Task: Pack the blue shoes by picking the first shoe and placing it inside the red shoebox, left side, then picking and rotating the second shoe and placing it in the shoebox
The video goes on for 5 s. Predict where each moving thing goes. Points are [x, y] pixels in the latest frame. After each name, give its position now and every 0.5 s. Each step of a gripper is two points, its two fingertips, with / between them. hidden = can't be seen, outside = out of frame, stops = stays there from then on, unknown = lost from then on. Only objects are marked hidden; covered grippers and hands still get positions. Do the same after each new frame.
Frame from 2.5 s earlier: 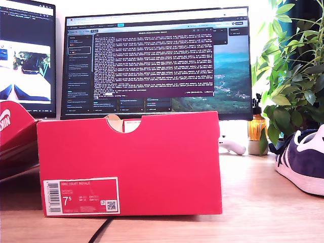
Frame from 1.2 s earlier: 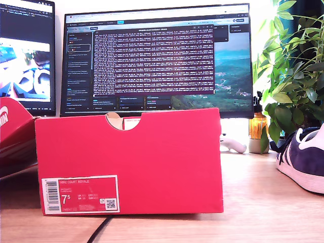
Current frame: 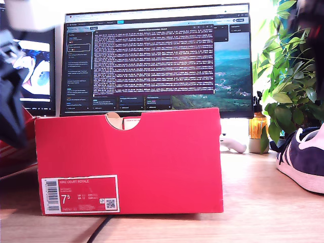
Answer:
blue sneaker with white stripes: [310, 159] [310, 159] [288, 140] [247, 110] [204, 82] [167, 75] [140, 100] [129, 116] [129, 128] [129, 144] [126, 154]
red shoebox: [129, 163] [134, 162] [136, 162] [136, 162] [136, 162] [137, 160] [141, 156] [138, 159] [138, 161] [144, 161] [142, 160]
left gripper: [22, 148]/[26, 145] [38, 153]/[42, 150] [44, 155]/[48, 152] [44, 155]/[48, 153] [44, 155]/[48, 152] [46, 153]/[50, 150] [51, 149]/[54, 147] [49, 150]/[53, 147] [49, 151]/[52, 148] [53, 151]/[56, 148] [52, 153]/[56, 150]
right gripper: [320, 104]/[323, 103] [304, 153]/[319, 146] [270, 149]/[289, 143] [224, 114]/[242, 113] [178, 84]/[194, 85] [138, 76]/[153, 80] [104, 102]/[121, 108] [96, 114]/[112, 122] [98, 121]/[116, 130] [96, 130]/[118, 139] [93, 111]/[115, 119]

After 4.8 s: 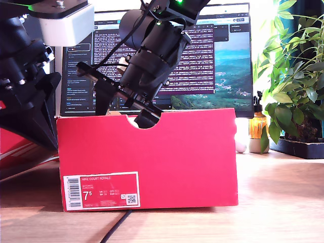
blue sneaker with white stripes: hidden hidden hidden hidden hidden hidden hidden hidden hidden [321, 150] [311, 124]
red shoebox: [147, 160] [140, 160] stops
left gripper: [55, 151]/[58, 148] [50, 155]/[53, 152] [48, 157]/[51, 154] [50, 159]/[54, 157] [53, 162]/[58, 159] stops
right gripper: [95, 136]/[119, 145] [108, 92]/[129, 100] [151, 88]/[172, 93] [211, 98]/[231, 96] [270, 84]/[294, 80] outside outside outside outside outside outside

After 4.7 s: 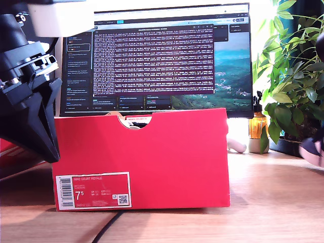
blue sneaker with white stripes: [321, 150] [305, 106] [264, 57] [225, 24] [199, 27] [183, 65] [180, 91] [186, 111] [195, 127] [192, 150] hidden
red shoebox: [140, 160] [140, 160] [140, 160] [140, 160] [140, 160] [140, 160] [141, 161] [140, 161] [146, 163] [147, 167] [147, 168]
right gripper: outside outside [291, 49]/[299, 47] [244, 19]/[251, 19] [212, 21]/[218, 22] [198, 54]/[203, 55] [192, 91]/[197, 92] [189, 108]/[194, 109] [196, 120]/[201, 121] [198, 141]/[204, 140] [197, 144]/[202, 143]

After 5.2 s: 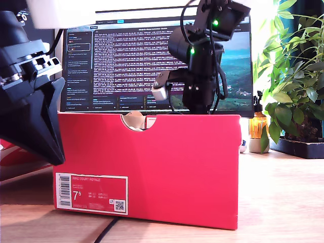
left gripper: [59, 165]/[64, 162] [61, 166]/[66, 163] [62, 167]/[67, 163] [56, 150]/[62, 147] [43, 109]/[47, 106] [31, 77]/[34, 74] [26, 78]/[29, 75] [21, 79]/[25, 76] outside outside outside
right gripper: [196, 144]/[201, 142] [192, 118]/[196, 116] [200, 114]/[204, 112] [215, 104]/[220, 102] [237, 82]/[241, 80] [260, 70]/[264, 69] [290, 99]/[293, 98] [313, 123]/[317, 121] outside outside outside

